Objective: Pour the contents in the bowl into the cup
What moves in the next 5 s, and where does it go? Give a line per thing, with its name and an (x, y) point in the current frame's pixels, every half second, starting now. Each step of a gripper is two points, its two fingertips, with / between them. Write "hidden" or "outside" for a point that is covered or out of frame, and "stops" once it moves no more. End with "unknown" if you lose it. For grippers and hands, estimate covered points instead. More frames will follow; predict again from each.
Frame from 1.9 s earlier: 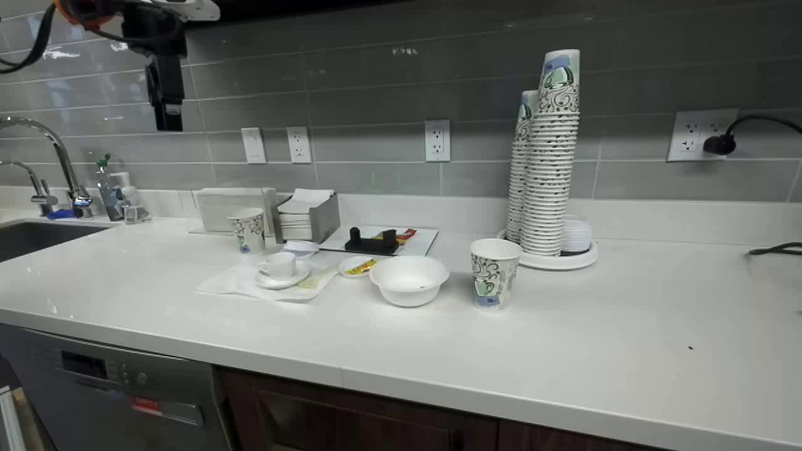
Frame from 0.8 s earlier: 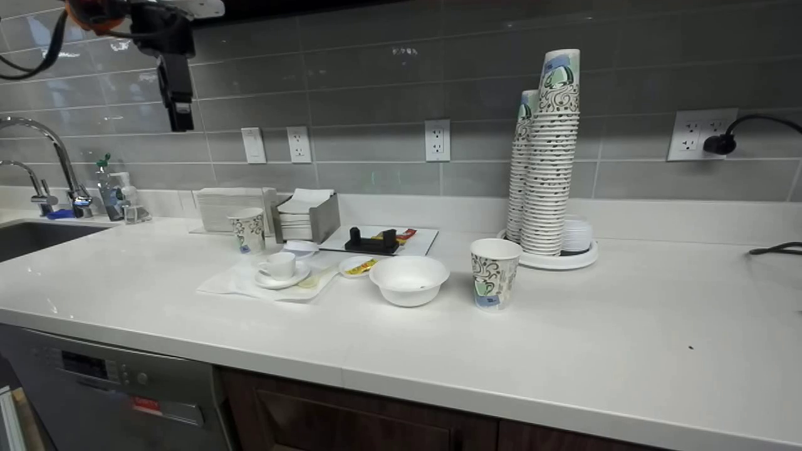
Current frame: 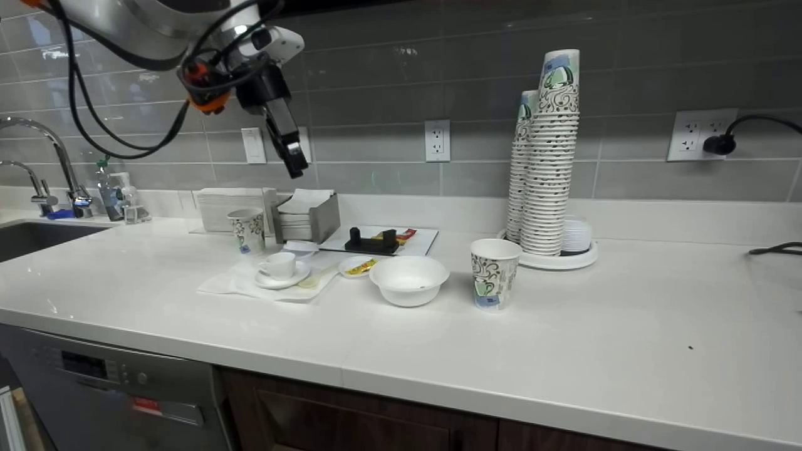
white disposable bowl: (410, 279) (410, 279) (410, 279) (410, 279) (410, 279) (410, 279) (413, 276) (415, 260) (414, 228) (416, 200) (429, 179)
small dark beans: hidden hidden hidden hidden hidden hidden hidden (412, 273) (412, 245) (415, 221) (429, 203)
gripper: (303, 168)/(299, 176) (341, 227)/(330, 229) (339, 223)/(328, 225) (358, 237)/(336, 239) (382, 258)/(352, 259) (392, 266)/(375, 267) (390, 267)/(387, 267) (395, 242)/(392, 242) (393, 210)/(391, 210) (391, 180)/(388, 179) (411, 155)/(408, 155)

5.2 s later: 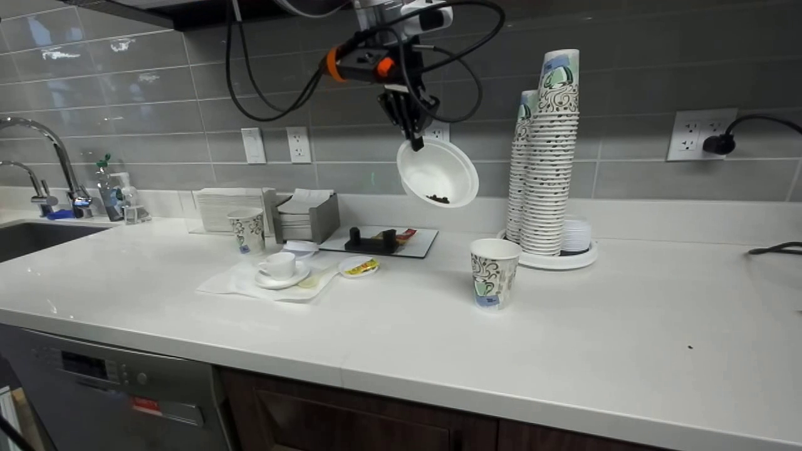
white disposable bowl: (437, 173) (454, 169) (458, 169) (468, 174) (481, 180) (493, 185) (489, 179) (486, 173) (491, 170) stops
small dark beans: (439, 199) (452, 198) (456, 199) (465, 203) (475, 208) (485, 213) (478, 206) (474, 200) (479, 198) stops
gripper: (419, 149)/(416, 149) (435, 143)/(431, 142) (441, 144)/(437, 143) (447, 149)/(444, 147) (474, 155)/(471, 153) (482, 157)/(479, 154) (480, 151)/(477, 147) (480, 143)/(478, 139) (488, 137)/(486, 133) (493, 139)/(491, 135) (494, 134)/(493, 129)

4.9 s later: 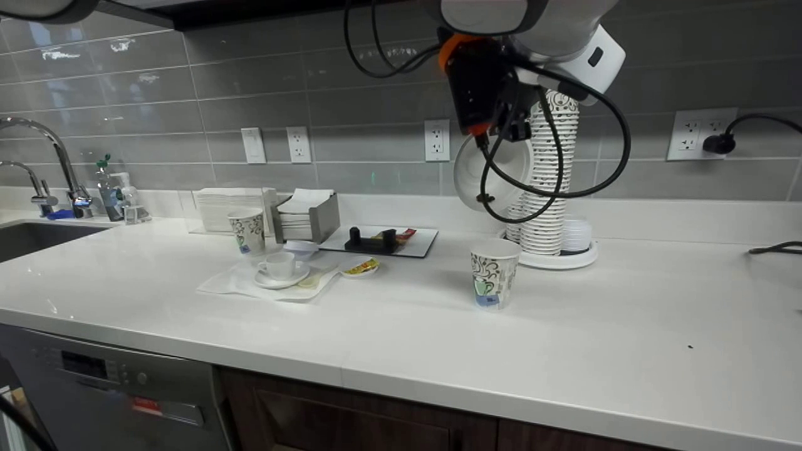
white disposable bowl: (493, 169) (489, 166) (481, 161) (473, 156) (468, 167) (464, 182) (454, 194) (445, 199) (444, 209) (451, 222) (460, 235)
gripper: (495, 137)/(494, 132) (494, 130)/(493, 125) (495, 126)/(494, 121) (473, 123)/(472, 119) (455, 137)/(452, 134) (441, 163)/(438, 162) (430, 183)/(427, 183) (420, 186)/(416, 186) (417, 201)/(414, 202) (426, 220)/(423, 222) (433, 229)/(429, 233)

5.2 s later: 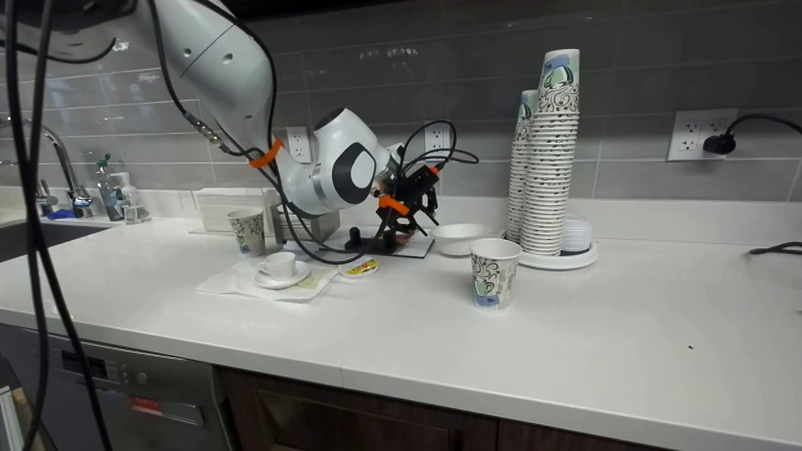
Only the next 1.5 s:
gripper: (435, 224)/(425, 233) (437, 185)/(412, 206) (421, 129)/(385, 150) (426, 97)/(387, 120)

